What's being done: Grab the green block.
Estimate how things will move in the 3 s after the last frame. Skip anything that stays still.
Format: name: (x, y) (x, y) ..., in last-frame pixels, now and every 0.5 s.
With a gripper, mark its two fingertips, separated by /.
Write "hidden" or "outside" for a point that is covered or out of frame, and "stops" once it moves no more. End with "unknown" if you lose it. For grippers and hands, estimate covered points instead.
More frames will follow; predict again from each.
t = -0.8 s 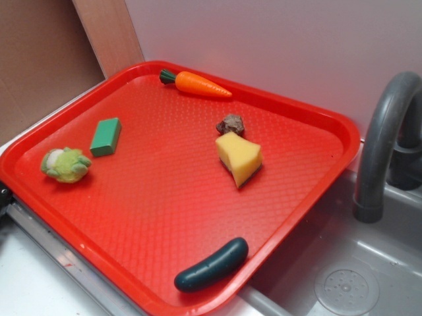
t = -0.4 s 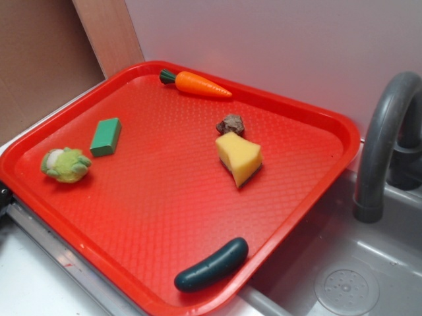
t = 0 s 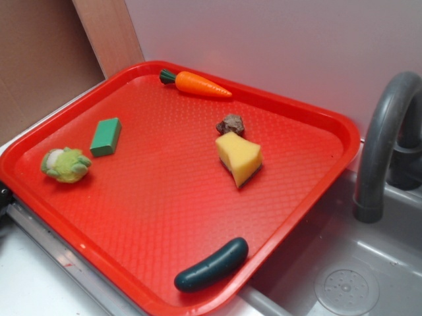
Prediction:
green block: (105, 137) (105, 137) (105, 137) (105, 137) (106, 136) (101, 121) (82, 78)
robot's right gripper: outside outside/(35, 21) (42, 89)/(87, 83) (74, 130)/(117, 123) (86, 144)/(124, 138) (67, 133)/(102, 133) (40, 32)/(80, 32)

